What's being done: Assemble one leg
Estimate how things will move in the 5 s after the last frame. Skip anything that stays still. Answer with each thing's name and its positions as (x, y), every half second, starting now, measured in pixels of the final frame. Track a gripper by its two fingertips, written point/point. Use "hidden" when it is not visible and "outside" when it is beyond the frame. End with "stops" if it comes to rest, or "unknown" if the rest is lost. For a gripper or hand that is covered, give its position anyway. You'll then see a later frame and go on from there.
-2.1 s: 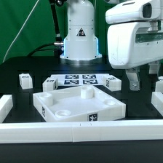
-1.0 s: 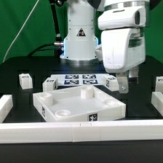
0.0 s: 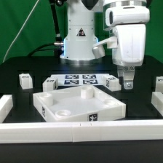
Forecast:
white square tabletop: (78, 105) (78, 105) (78, 105) (78, 105) (78, 105) (78, 105) (78, 105) (78, 105) (78, 105) (77, 105) (74, 104)
gripper: (127, 87)/(122, 84) (120, 85)/(111, 82) (118, 85)/(107, 83) (90, 82)/(83, 80) (88, 83)/(81, 81) (88, 88)/(84, 84) (67, 88)/(64, 84) (74, 92)/(68, 87) (70, 98)/(65, 92) (69, 97)/(66, 94) (68, 95)/(67, 95)

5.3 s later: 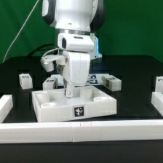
white square tabletop: (72, 104) (89, 105) (94, 108) (103, 108) (111, 109) (123, 110) (127, 110) stops
gripper: (68, 95)/(67, 95) (87, 94)/(86, 94) (92, 98)/(91, 97) (106, 97)/(105, 96) (112, 98)/(112, 97) (119, 98)/(118, 97) (123, 98)/(123, 97) (125, 101)/(121, 94) (125, 103)/(121, 92) (136, 85)/(134, 77) (135, 84)/(138, 79)

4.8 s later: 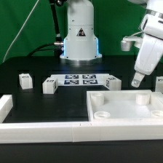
gripper: (137, 85)/(136, 78) (131, 79)/(146, 79) (130, 78)/(152, 82) (142, 77)/outside (154, 76)/outside (149, 78)/outside (136, 78)/(161, 81) (141, 75)/outside (140, 77)/outside (148, 82)/outside (149, 86)/outside

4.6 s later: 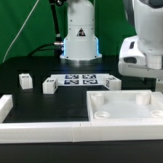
white table leg with tags: (160, 84) (160, 84) (160, 84) (160, 84) (159, 75) (155, 70) (153, 66) (158, 66) (162, 70) (157, 70) (153, 74)
gripper: (147, 83)/outside (150, 86)/outside (155, 88)/outside (157, 88)/outside (155, 74)/outside (155, 67)/outside (147, 62)/(160, 62) (157, 58)/outside (162, 56)/outside (160, 57)/outside (151, 60)/outside

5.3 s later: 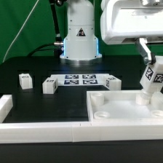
white square tabletop: (127, 110) (127, 110) (127, 110) (126, 109) (123, 108) (121, 108) stops
white table leg with tags: (154, 77) (158, 82) (160, 89) (160, 92) (159, 92) stops
gripper: (153, 62)/outside (159, 66)/outside (161, 74)/outside outside (159, 81)/outside (158, 81)/outside (149, 83)/outside (146, 84)/outside (147, 80)/outside (146, 85)/outside (145, 86)/outside

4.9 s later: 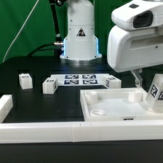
white square tabletop: (121, 107) (122, 107) (123, 107) (124, 107) stops
gripper: (145, 86)/outside (152, 85)/outside (150, 86)/outside (146, 84)/(162, 84) (152, 83)/outside (161, 84)/outside (152, 84)/outside (141, 87)/outside (141, 87)/outside (139, 89)/outside (149, 89)/outside

